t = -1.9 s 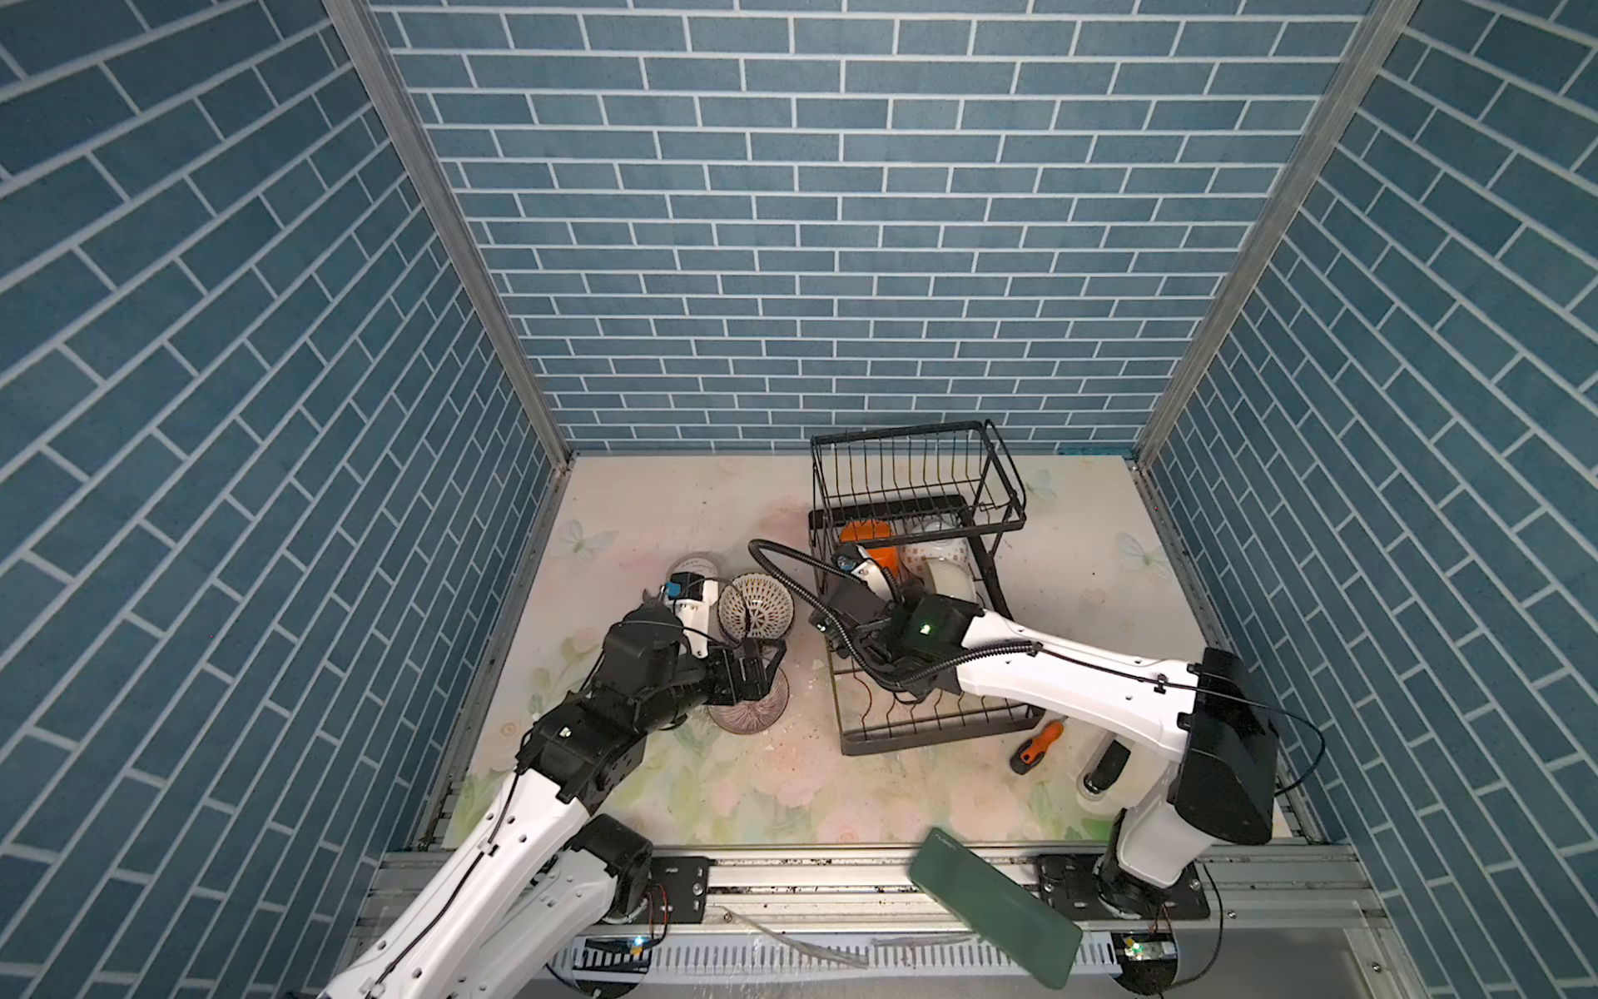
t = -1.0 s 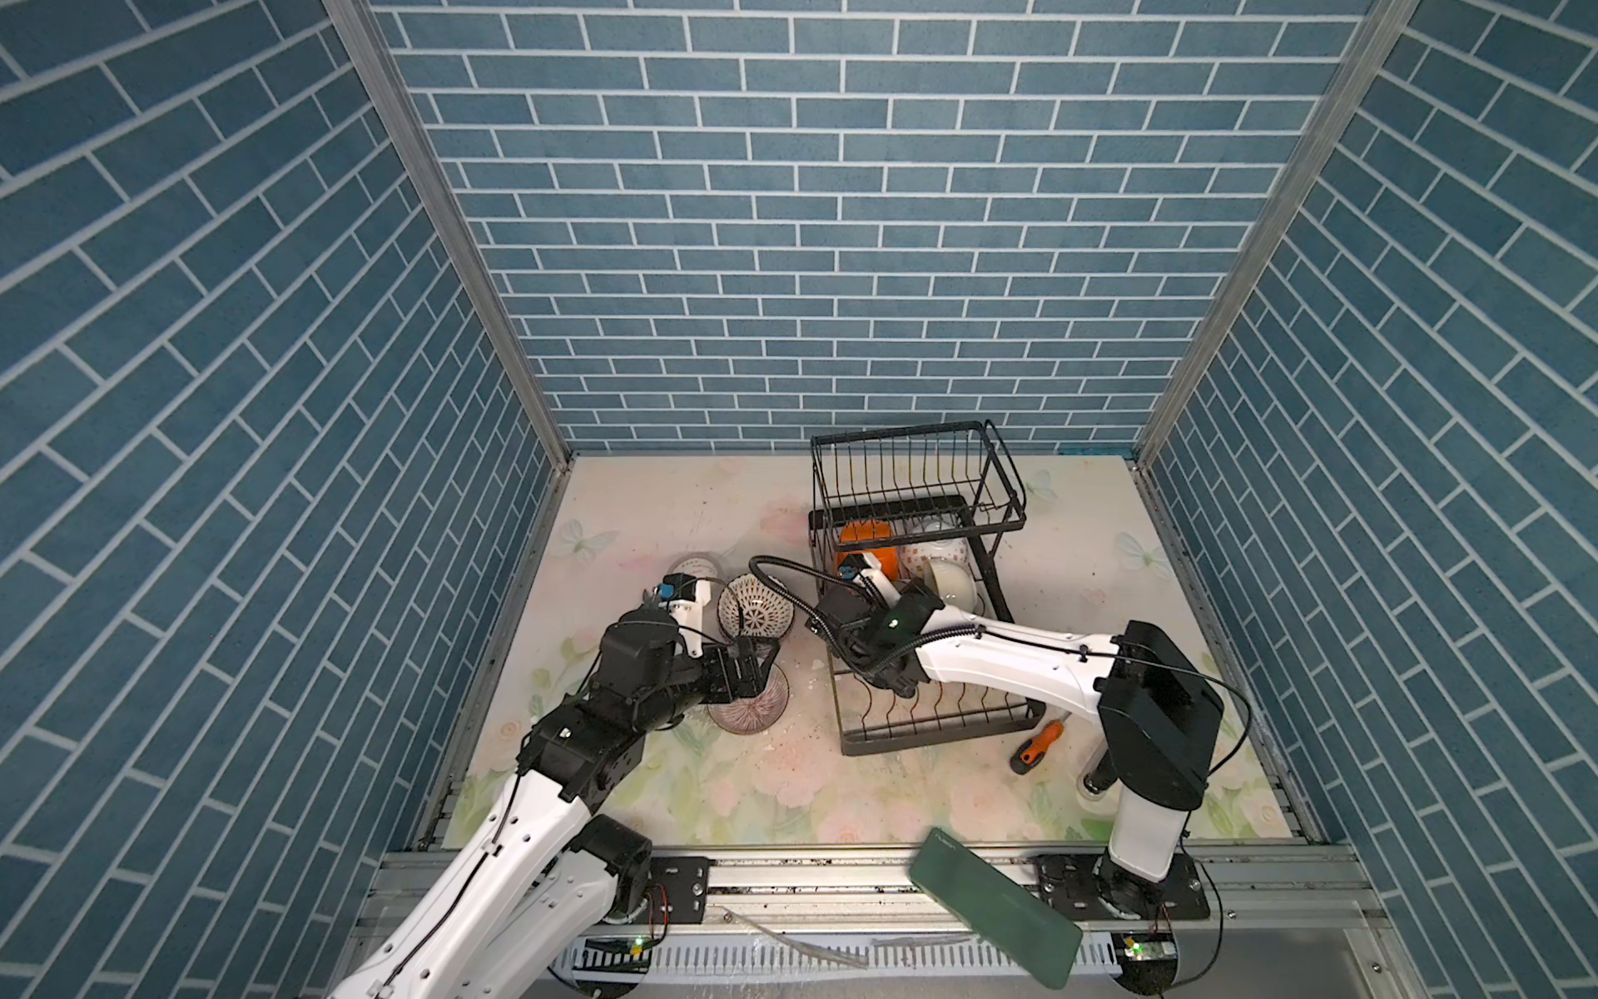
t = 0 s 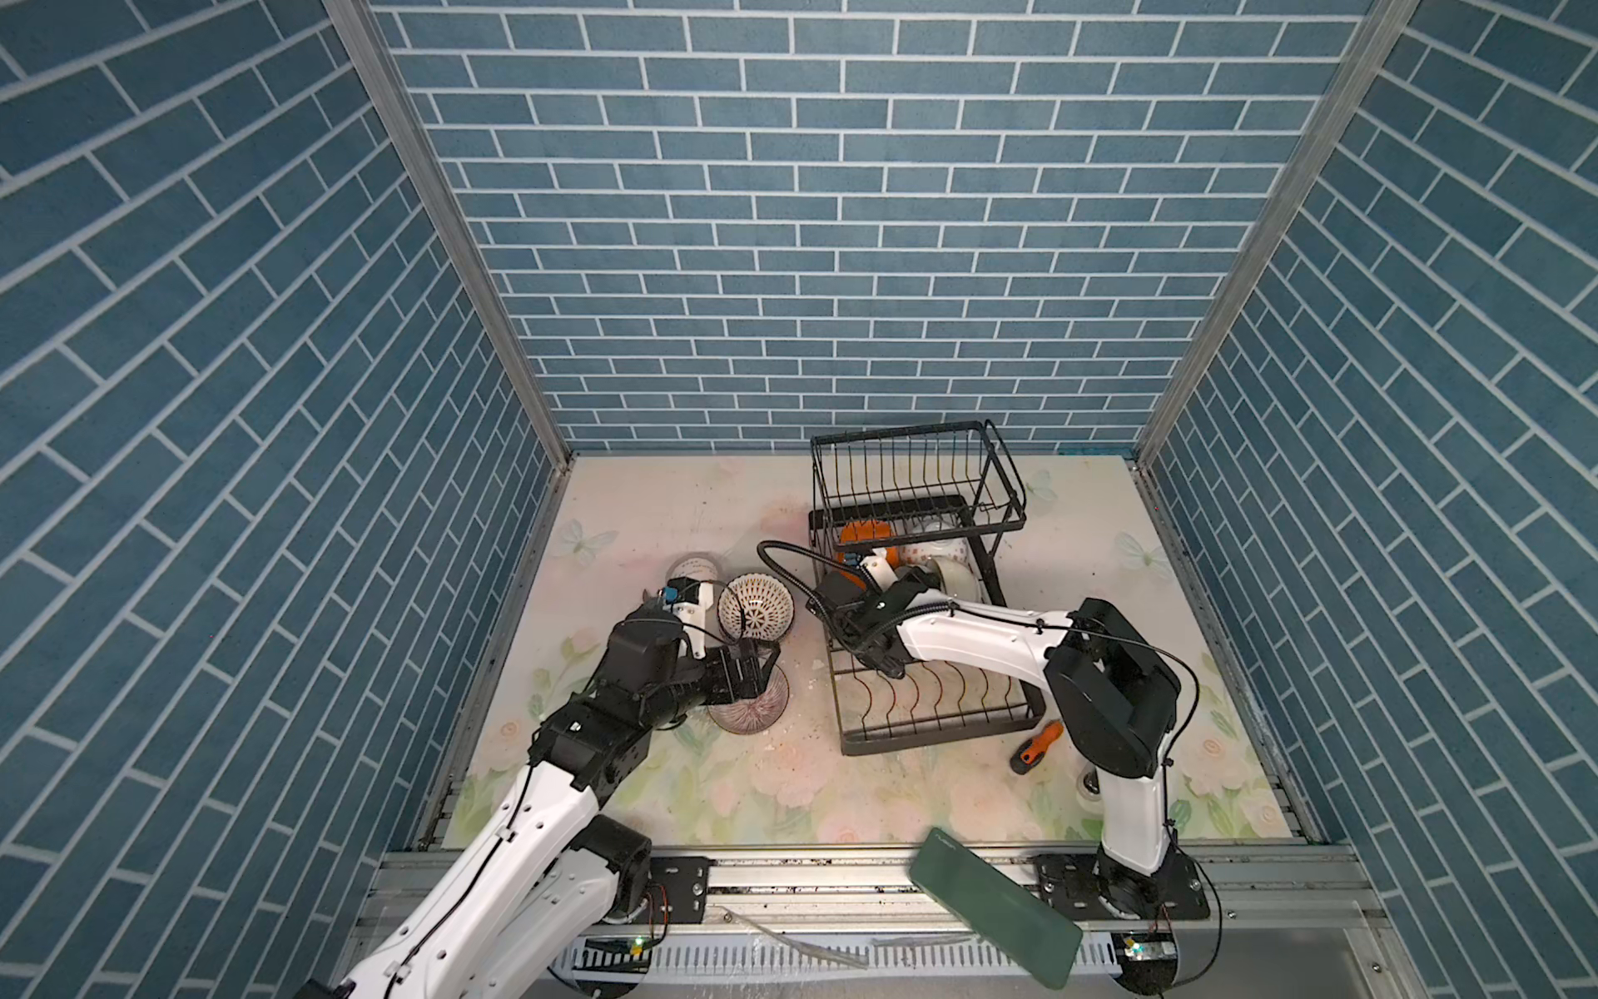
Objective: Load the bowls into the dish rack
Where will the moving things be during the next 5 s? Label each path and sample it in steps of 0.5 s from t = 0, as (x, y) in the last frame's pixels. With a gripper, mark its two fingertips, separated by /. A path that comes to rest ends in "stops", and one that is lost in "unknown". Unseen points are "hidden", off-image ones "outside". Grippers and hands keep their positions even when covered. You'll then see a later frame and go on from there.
robot's left gripper: (724, 653)/(778, 648) (724, 652)/(778, 647) (723, 657)/(776, 651) (722, 660)/(775, 653) (720, 660)/(774, 653) (717, 666)/(771, 657) (707, 677)/(763, 664) (693, 693)/(750, 676) (689, 701)/(746, 683) (689, 712)/(730, 698) (700, 709)/(720, 703)
robot's right gripper: (934, 578)/(935, 576) (931, 573)/(933, 572) (913, 576)/(915, 574) (909, 582)/(913, 578) (897, 598)/(913, 583) (885, 600)/(915, 576) (870, 612)/(902, 588) (842, 642)/(875, 618) (837, 665)/(866, 640) (813, 680)/(838, 652) (815, 668)/(841, 641)

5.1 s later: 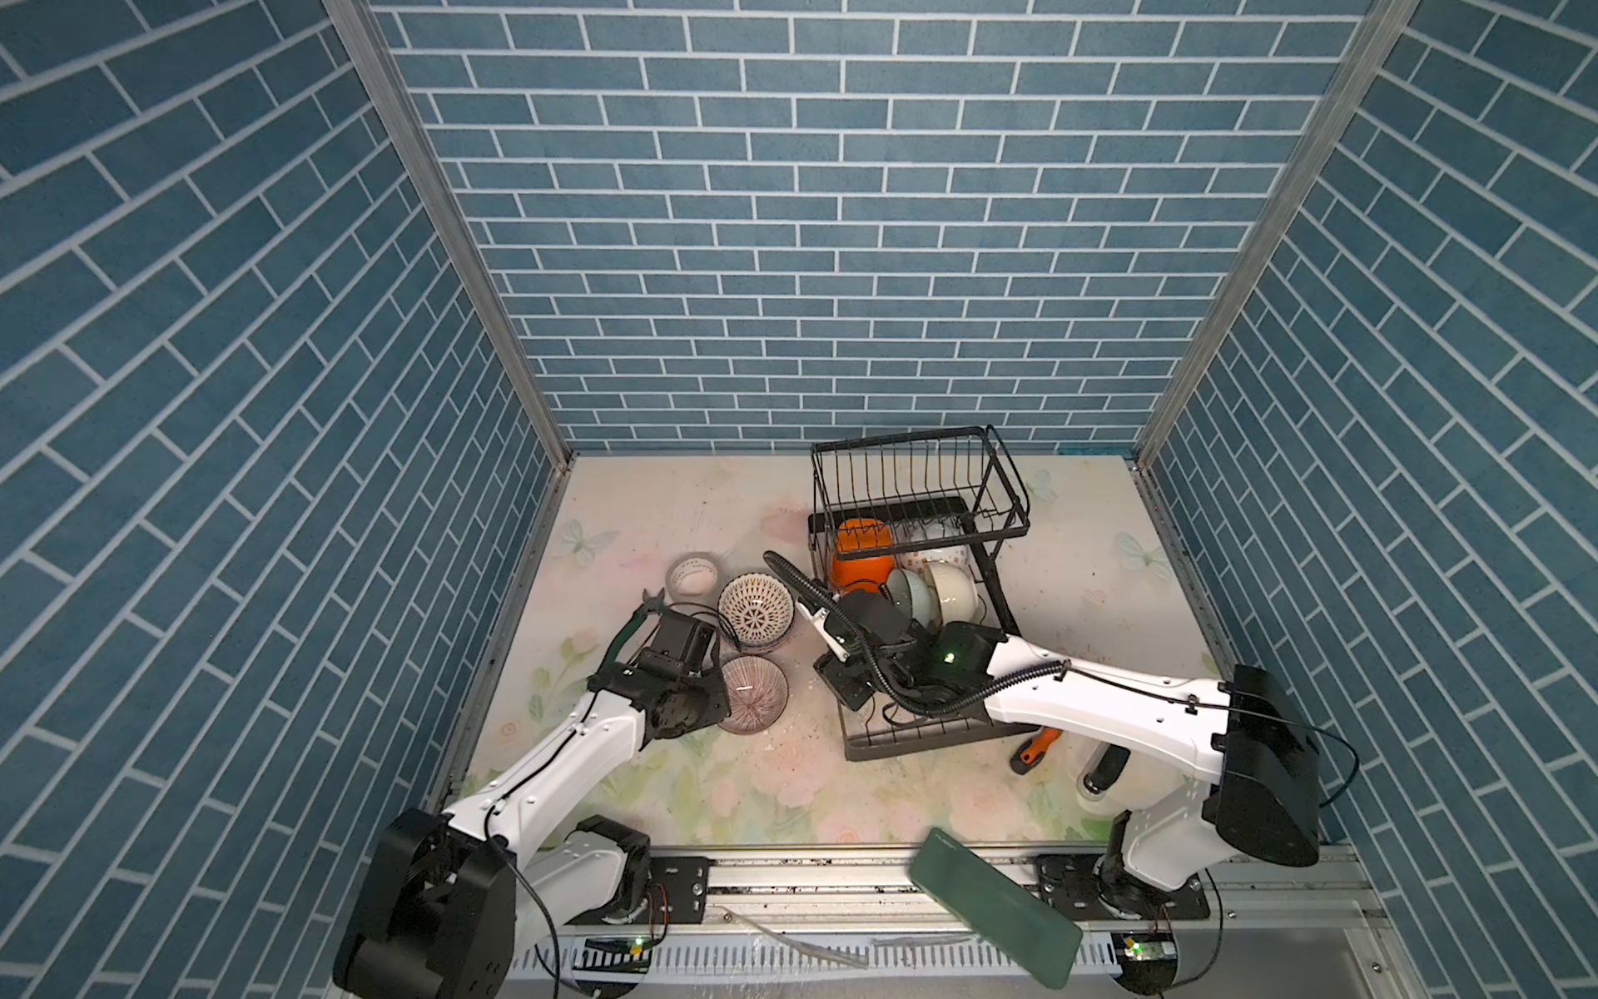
robot's left gripper: (704, 708)/(719, 703) (709, 707)/(713, 706) (709, 705)/(714, 704) (709, 682)/(713, 681) (711, 681)/(716, 680) (711, 679)/(715, 678) (704, 670)/(733, 663) (704, 664)/(761, 653) (718, 659)/(772, 650) stops
robot's right gripper: (816, 666)/(843, 639) (813, 673)/(839, 646) (782, 658)/(806, 635) (769, 656)/(789, 637) (770, 651)/(781, 641) (770, 647)/(773, 644) (776, 649)/(779, 646) (811, 639)/(814, 636) (854, 610)/(857, 607) (878, 604)/(881, 601) (888, 597)/(890, 595)

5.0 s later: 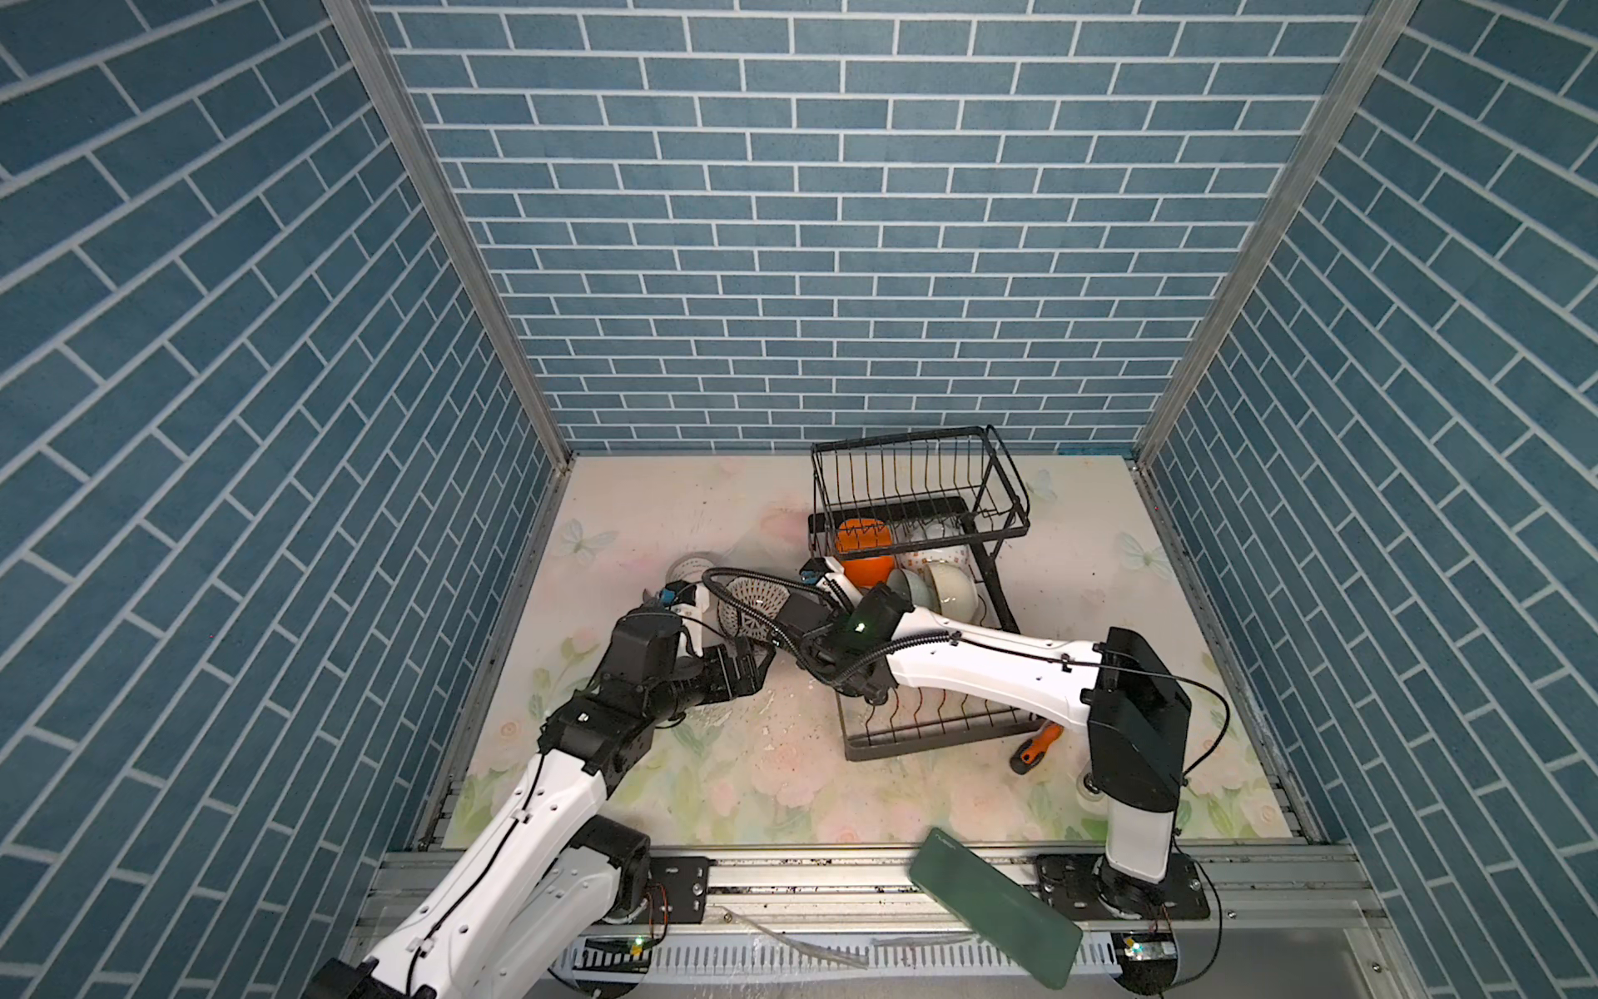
robot's right gripper: (888, 597)/(890, 595) (883, 591)/(885, 589) (883, 583)/(885, 581) (886, 584)/(888, 582) (888, 581)/(890, 579) (872, 582)/(874, 580) (870, 584)/(872, 582) (868, 584)/(869, 581) (861, 596)/(867, 587) (855, 614)/(872, 589) (853, 609)/(877, 583)

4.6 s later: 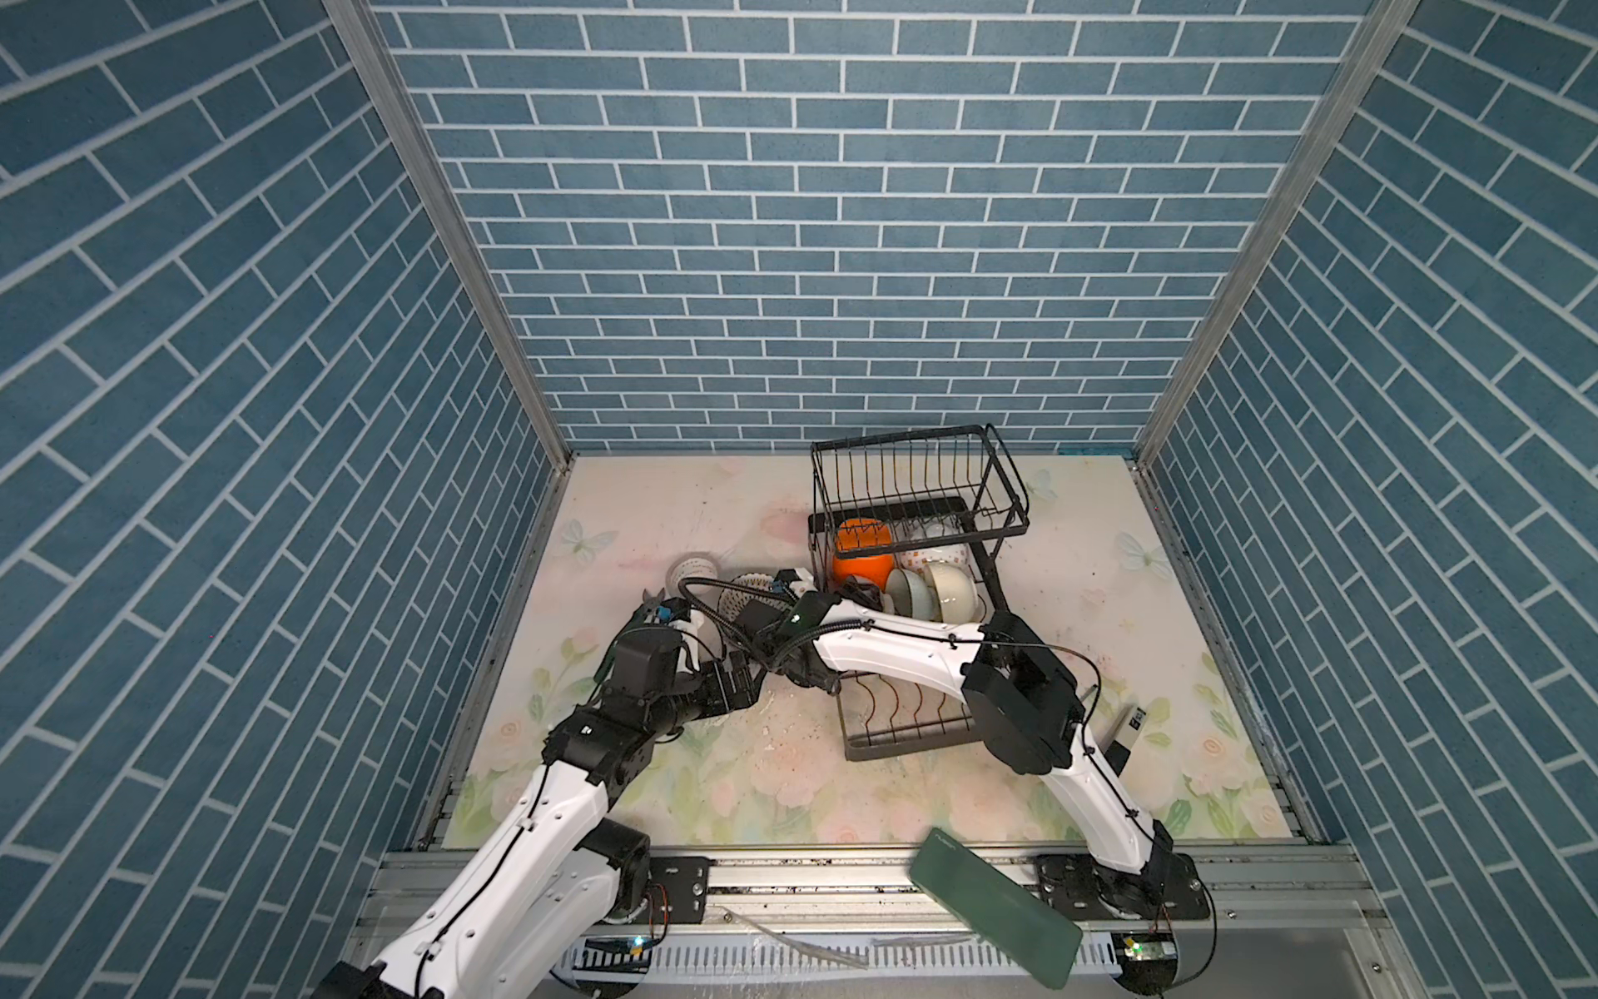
robot's left gripper: (714, 676)/(767, 664) (712, 675)/(765, 664) (705, 685)/(760, 670) (682, 648)/(745, 633) (697, 611)/(753, 605) (713, 606)/(745, 606) (721, 602)/(736, 603) stops
robot's right gripper: (854, 615)/(872, 589) (853, 607)/(878, 581) (853, 633)/(883, 607) (861, 649)/(895, 622) (894, 656)/(929, 632) (890, 661)/(924, 638) stops

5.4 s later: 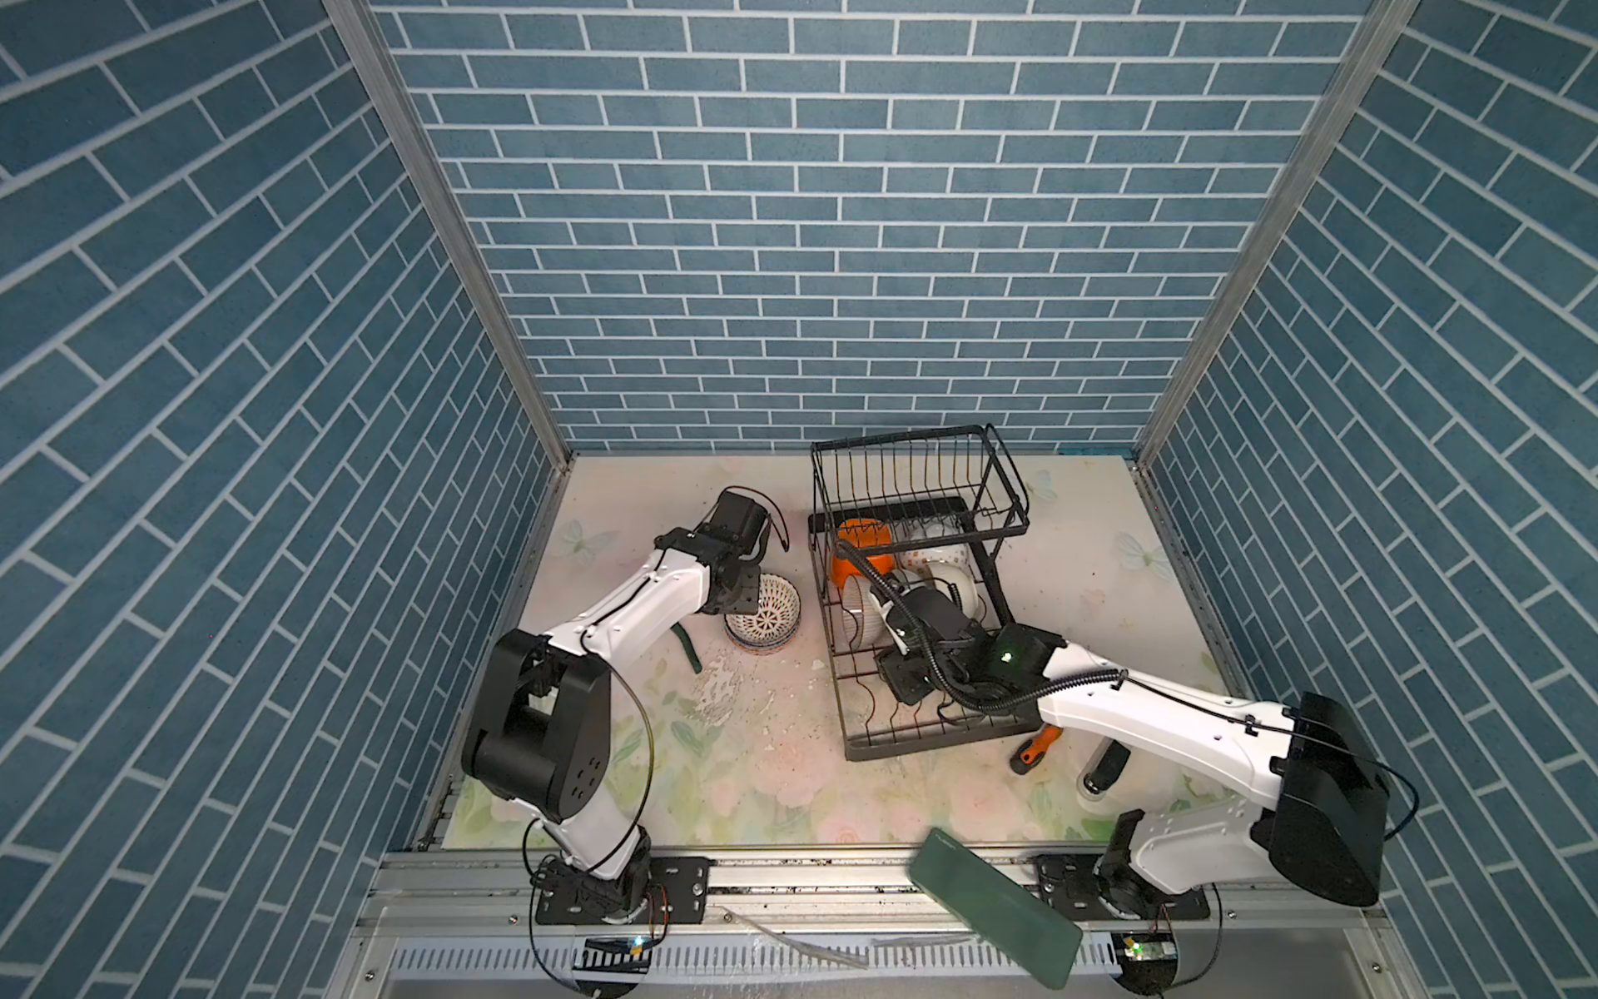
robot's left gripper: (707, 596)/(744, 597) (718, 607)/(735, 607) (716, 603)/(725, 603) (720, 602)/(732, 602) (693, 628)/(728, 624) (656, 642)/(721, 628) (629, 651)/(696, 632) stops
robot's right gripper: (879, 661)/(913, 638) (880, 662)/(914, 640) (879, 661)/(913, 639) (878, 664)/(912, 643) (826, 673)/(857, 646) (782, 649)/(813, 624) (778, 623)/(803, 604) (788, 614)/(809, 599) (789, 602)/(807, 592) (789, 611)/(803, 602) (785, 610)/(799, 603)

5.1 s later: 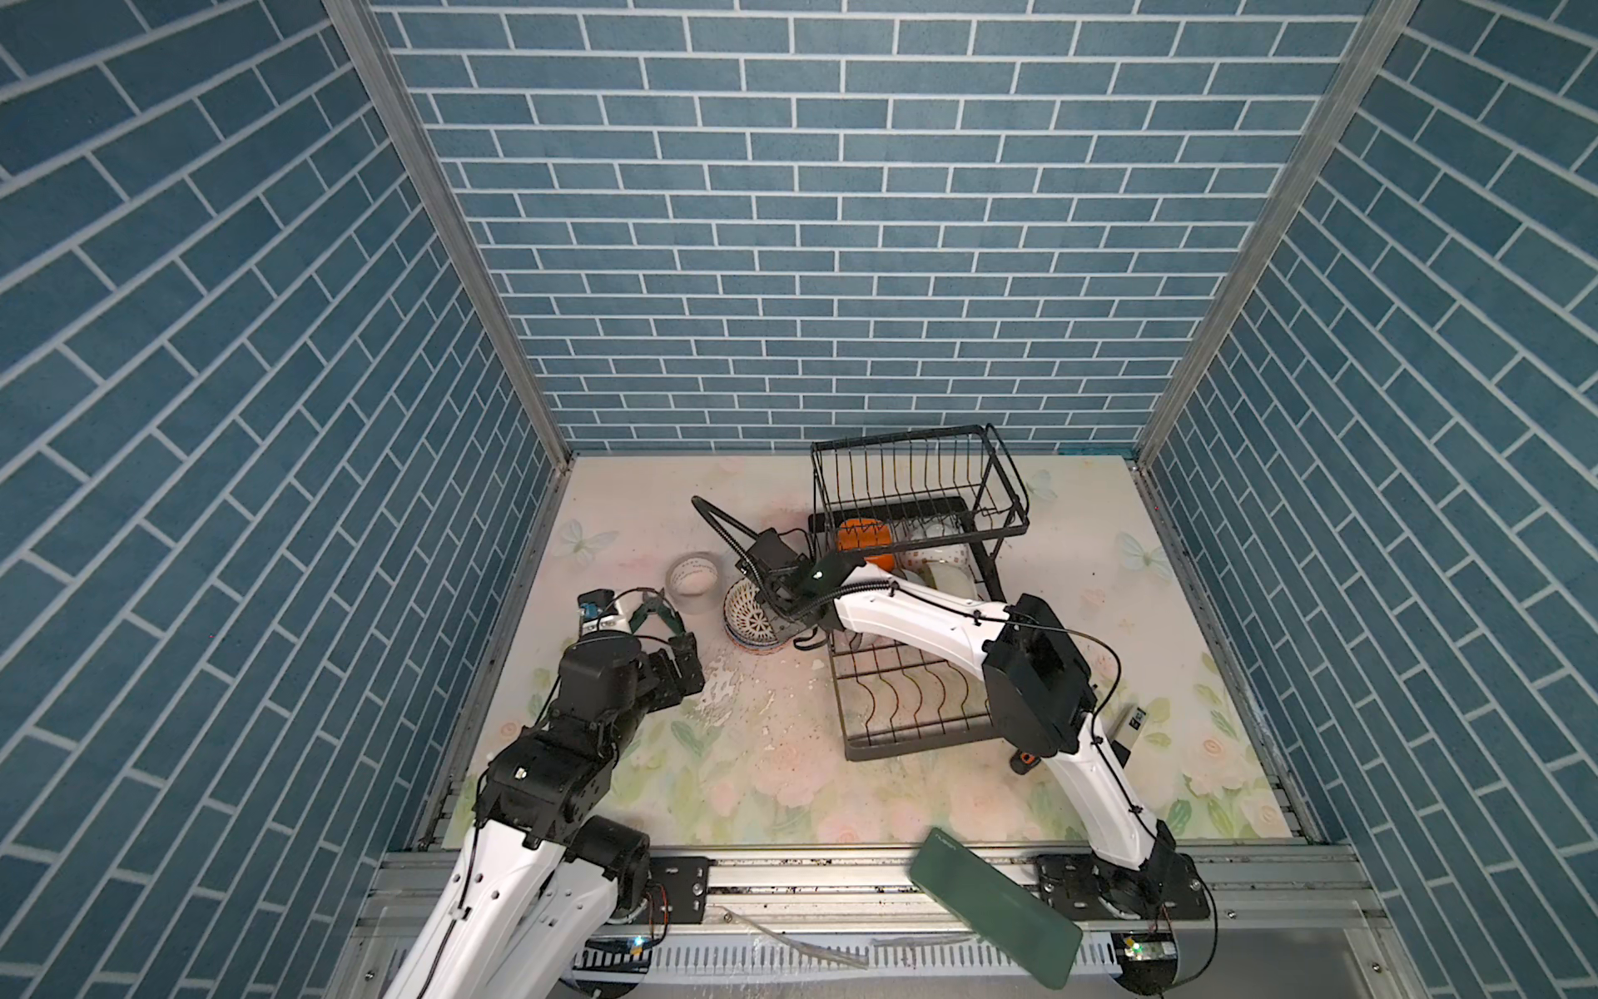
white lattice-patterned bowl: (762, 607) (756, 607) (754, 607) (757, 607) (743, 615) (735, 641) (767, 664) (824, 663) (871, 657) (935, 657) (954, 657)
robot's left gripper: (625, 658)/(693, 638) (625, 658)/(693, 639) (626, 658)/(694, 639) (626, 658)/(695, 640) (626, 659)/(695, 640) (627, 658)/(695, 640) (673, 645)/(735, 637) (726, 639)/(780, 641) (777, 658)/(830, 667) (788, 658)/(841, 666) (791, 657)/(844, 664)
robot's right gripper: (786, 609)/(798, 603) (784, 594)/(789, 592) (782, 590)/(785, 589) (784, 588)/(786, 587) (768, 590)/(770, 589) (755, 616)/(758, 614) (794, 631)/(796, 629) (851, 630)/(853, 628) (902, 623)/(904, 621) (967, 628)/(970, 627) (1001, 624)/(1004, 623)

